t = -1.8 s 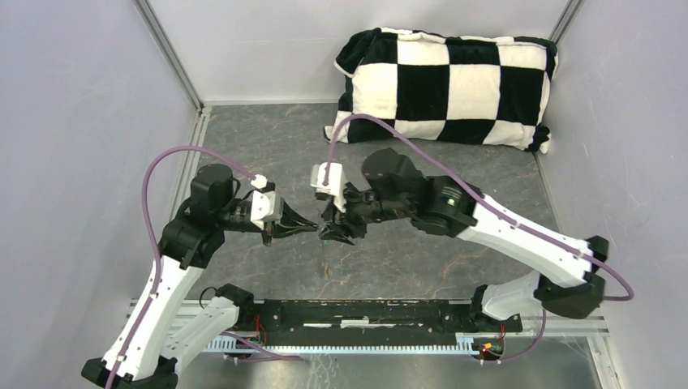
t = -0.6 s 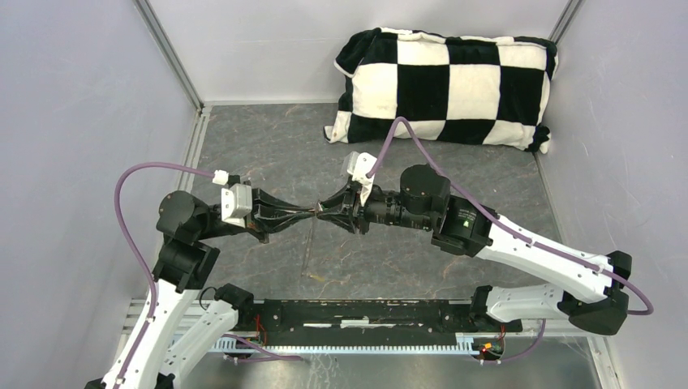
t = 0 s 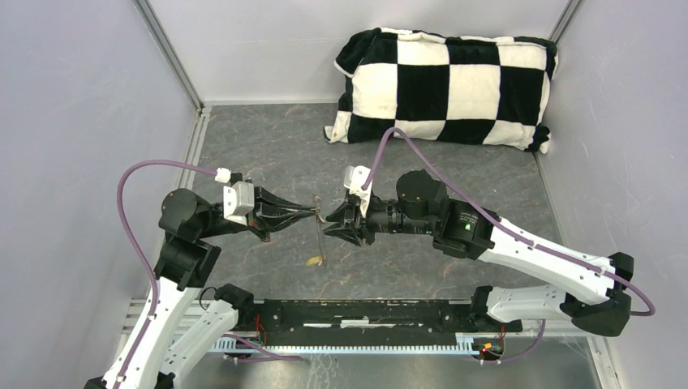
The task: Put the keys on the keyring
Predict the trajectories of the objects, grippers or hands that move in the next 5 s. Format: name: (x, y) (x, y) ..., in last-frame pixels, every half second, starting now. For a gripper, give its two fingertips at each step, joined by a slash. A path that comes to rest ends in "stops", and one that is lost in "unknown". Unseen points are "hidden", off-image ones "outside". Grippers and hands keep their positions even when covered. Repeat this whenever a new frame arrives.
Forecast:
large flat metal keyring: (320, 231) (315, 235) (314, 237) (319, 238) (319, 237) (318, 237) (318, 241) (317, 243) (322, 247) (324, 242) (325, 237)
green-tagged key: (323, 218) (323, 225) (321, 225) (320, 225) hidden hidden hidden (320, 232) (324, 238) (327, 235) (329, 231)
yellow-tagged key: (314, 261) (317, 263) (321, 262) (324, 274) (322, 269) (322, 265) (324, 274) (324, 276) (327, 271) (328, 268) (330, 266)
robot's left gripper: (316, 209)/(316, 209) (317, 213)/(317, 213) (316, 215)/(316, 215) (316, 216)/(316, 216) (317, 216)/(317, 216) (316, 217)/(316, 217) (315, 219)/(315, 219) (315, 221)/(315, 221) (315, 221)/(314, 233) (315, 230)/(315, 236) (315, 236)/(315, 236)
robot's right gripper: (324, 230)/(326, 219) (323, 212)/(327, 195) (318, 217)/(320, 203) (322, 222)/(323, 205) (315, 221)/(316, 214) (317, 228)/(318, 215) (315, 222)/(315, 221) (317, 223)/(317, 223) (321, 231)/(321, 231) (317, 233)/(317, 233) (315, 233)/(315, 228)

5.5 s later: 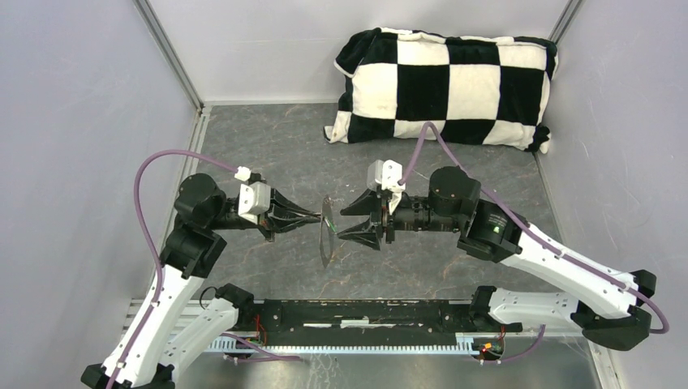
large flat metal keyring: (327, 231) (324, 234) (321, 236) (325, 241) (326, 229) (321, 213) (321, 209) (324, 212) (338, 225) (352, 225) (354, 225)
green-tagged key: (331, 227) (330, 228) (329, 230) (330, 236) (324, 214) (318, 201) (316, 198) hidden hidden hidden (359, 213)
yellow-tagged key: (331, 263) (327, 267) (324, 271) (333, 270) (337, 259) hidden hidden (320, 235) (342, 257) (354, 264) (352, 265)
robot's left gripper: (322, 217)/(322, 217) (322, 216)/(322, 216) (321, 223)/(321, 223) (321, 226)/(321, 226) (319, 210)/(319, 210) (312, 195)/(312, 195) (310, 193)/(310, 193) (306, 185)/(320, 213) (291, 176)/(312, 202) (272, 177)/(297, 198) (258, 179)/(285, 195)
robot's right gripper: (338, 233)/(340, 212) (325, 224)/(325, 221) (324, 227)/(324, 227) (324, 231)/(324, 231) (330, 230)/(341, 194) (324, 243)/(335, 207) (319, 224)/(321, 221) (334, 217)/(334, 217) (363, 231)/(363, 231) (366, 221)/(367, 220) (364, 228)/(380, 218)

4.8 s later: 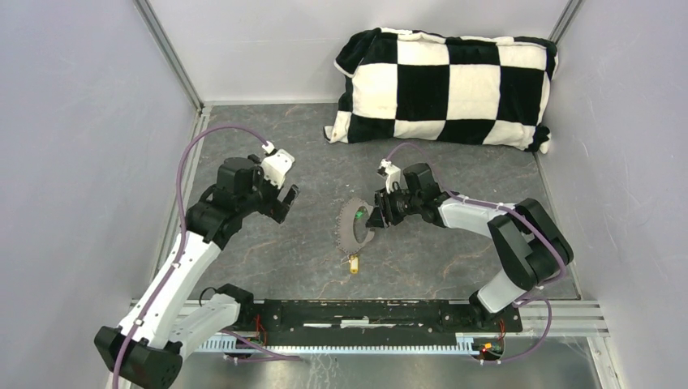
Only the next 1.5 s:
robot's left gripper: (264, 182)/(290, 201) (248, 184)/(274, 194) (259, 194)/(284, 201) (256, 197)/(282, 203)
robot's right gripper: (366, 224)/(373, 220) (385, 203)/(406, 188) (459, 210)/(490, 207) (464, 203)/(495, 204)

